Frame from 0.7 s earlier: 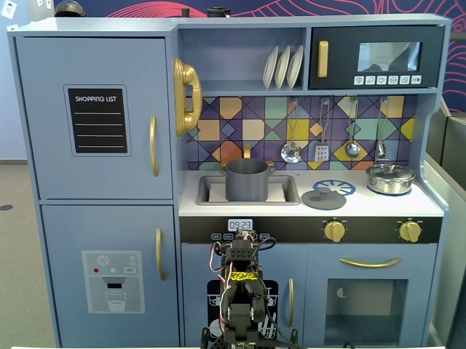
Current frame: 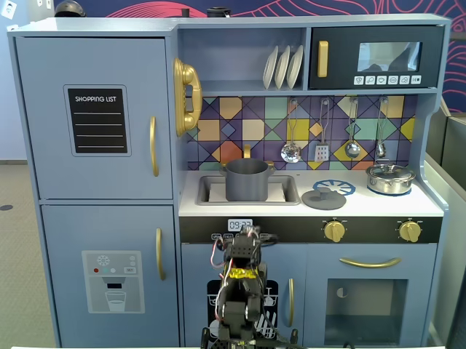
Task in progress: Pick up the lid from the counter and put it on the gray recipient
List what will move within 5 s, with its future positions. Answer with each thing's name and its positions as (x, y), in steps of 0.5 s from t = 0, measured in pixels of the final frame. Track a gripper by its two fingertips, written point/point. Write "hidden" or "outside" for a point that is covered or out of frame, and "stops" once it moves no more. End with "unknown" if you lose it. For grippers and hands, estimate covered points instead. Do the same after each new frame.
gray pot lid: (324, 198) (324, 198) (324, 198) (324, 198) (324, 198) (324, 198) (325, 198) (326, 193) (319, 182) (285, 172) (250, 161)
black robot gripper: (248, 241)/(253, 241) (268, 227)/(276, 226) (288, 212)/(299, 210) (307, 197)/(321, 194) (313, 194)/(329, 191) (318, 193)/(334, 192) (321, 192)/(333, 192) (323, 187)/(330, 187) (316, 176)/(323, 175) (281, 165)/(289, 165) (247, 155)/(254, 155)

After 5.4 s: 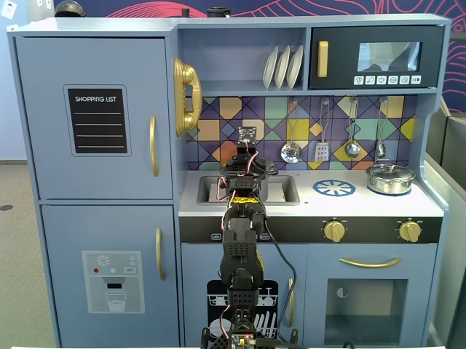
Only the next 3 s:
black robot gripper: (245, 157)/(252, 157) (242, 158)/(252, 158) (242, 158)/(257, 158) (242, 159)/(257, 159) (236, 171)/(251, 171) (240, 230)/(249, 230) (242, 247)/(248, 247)

